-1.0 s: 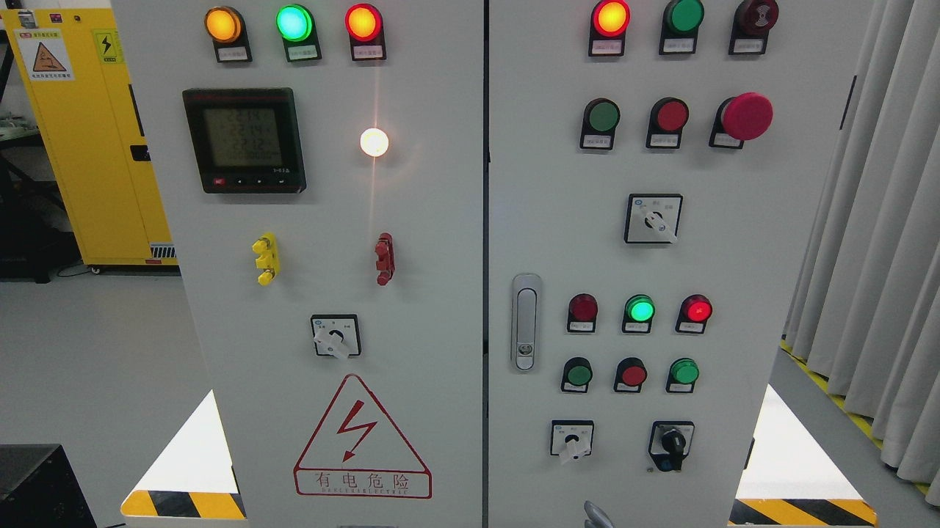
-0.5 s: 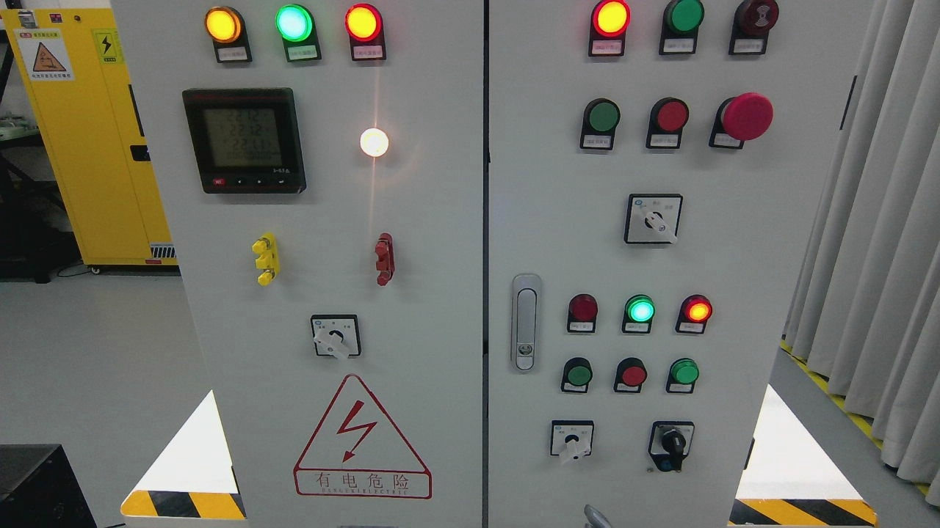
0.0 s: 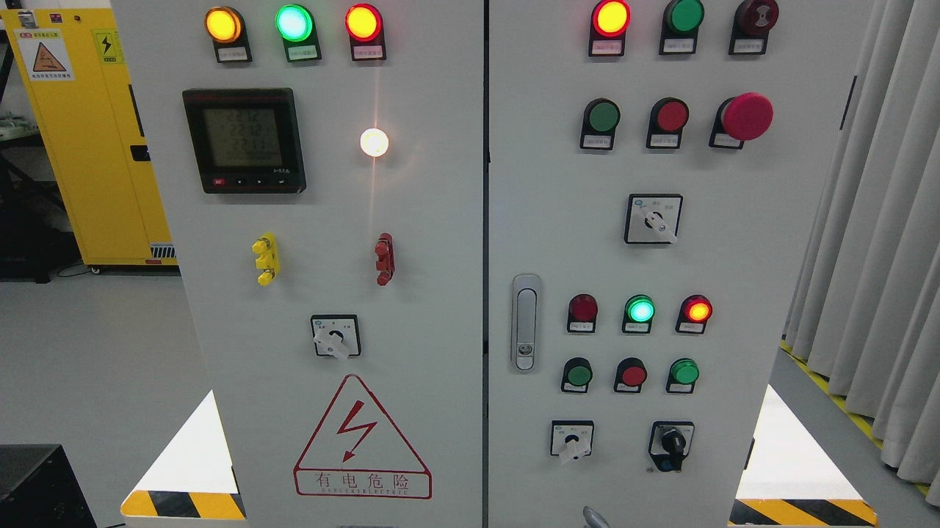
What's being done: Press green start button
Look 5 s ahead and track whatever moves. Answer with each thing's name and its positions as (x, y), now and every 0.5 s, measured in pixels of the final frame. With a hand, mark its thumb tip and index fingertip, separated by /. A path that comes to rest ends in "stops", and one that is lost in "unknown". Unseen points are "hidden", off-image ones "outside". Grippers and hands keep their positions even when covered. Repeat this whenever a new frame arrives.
robot hand: (577, 527)/(586, 509) (572, 527)/(581, 504) (577, 516)/(585, 475) (589, 500)/(596, 430) (593, 474)/(599, 396) (586, 455)/(589, 383) (579, 455)/(580, 383) (576, 450)/(579, 381) stops

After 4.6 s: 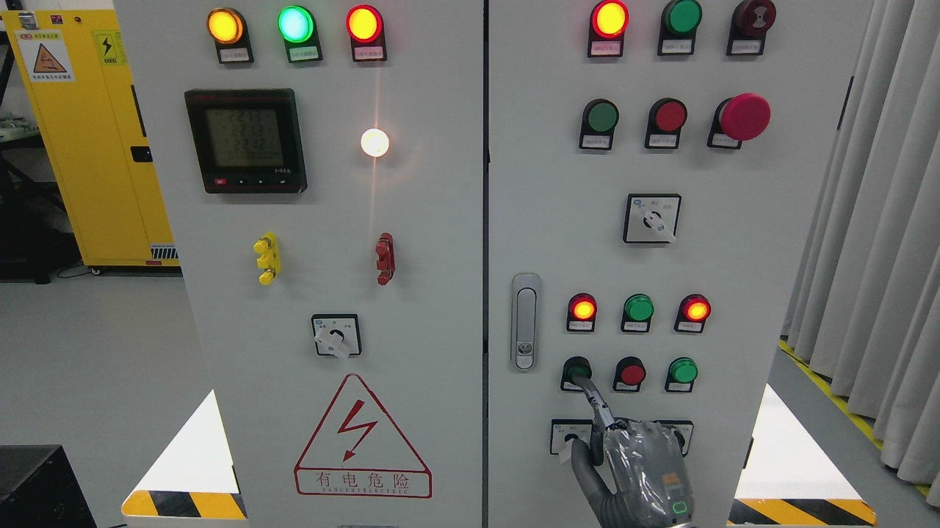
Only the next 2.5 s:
robot hand: (576, 443)/(576, 378) (579, 444)/(581, 378) (583, 447)/(588, 380) (587, 460)/(598, 390) (591, 473)/(608, 400) (592, 484)/(613, 409)

